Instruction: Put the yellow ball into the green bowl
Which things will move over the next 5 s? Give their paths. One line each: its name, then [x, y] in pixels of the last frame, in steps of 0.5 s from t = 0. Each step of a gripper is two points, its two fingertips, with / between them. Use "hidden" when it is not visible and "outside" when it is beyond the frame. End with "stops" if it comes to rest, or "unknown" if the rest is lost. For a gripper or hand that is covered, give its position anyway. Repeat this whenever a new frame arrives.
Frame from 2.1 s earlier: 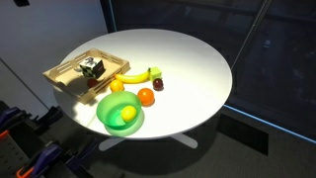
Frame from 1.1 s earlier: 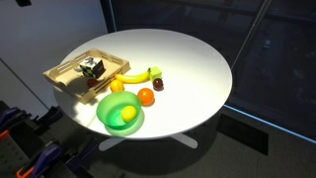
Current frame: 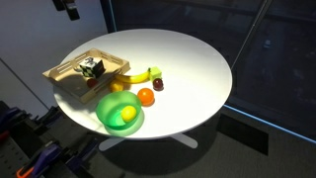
gripper: [74, 21]/[62, 12] [89, 31]/[85, 21] [95, 39]/[93, 28] [96, 38]/[94, 28] [100, 51]/[98, 39] [107, 65]/[104, 53] [113, 73]/[104, 63] [119, 72]/[106, 66] [121, 76]/[106, 70] [120, 80]/[105, 74] [123, 84]/[108, 77]

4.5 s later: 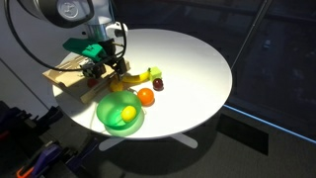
gripper: [120, 80]/[105, 74] [123, 84]/[107, 77] [123, 84]/[108, 77] [123, 84]/[108, 78] [124, 84]/[109, 78] [124, 86]/[109, 79] [126, 87]/[111, 80] [127, 87]/[112, 81] [127, 88]/[112, 82] [125, 89]/[114, 84] [125, 89]/[115, 85]

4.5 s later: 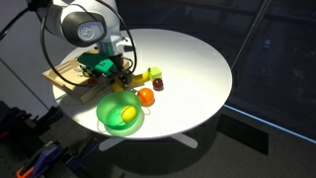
yellow-orange ball: [118, 87] [119, 86] [120, 84] [120, 82] [120, 79] [116, 78] [110, 81] [108, 90] [111, 96] [111, 103] [112, 110]
gripper: [126, 89]/[114, 84] [125, 89]/[115, 85] [125, 88]/[115, 84] [126, 84]/[117, 79] [126, 80]/[116, 76] [124, 78]/[113, 74] [116, 83]/[105, 78] [115, 94]/[103, 87] [119, 98]/[107, 91] [119, 104]/[106, 97] [119, 108]/[104, 100]

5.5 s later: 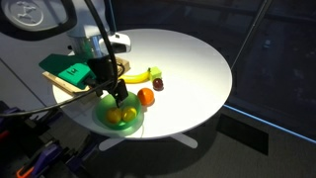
gripper: [120, 107]/[101, 97] [119, 100]/[100, 91] [115, 88]/[96, 80] [108, 74]/[89, 68] [97, 66]/[80, 59] [87, 59]/[69, 53] [74, 50]/[55, 44] [67, 37]/[47, 32] [57, 28]/[38, 23] [46, 30]/[28, 24] [45, 31]/[28, 26]

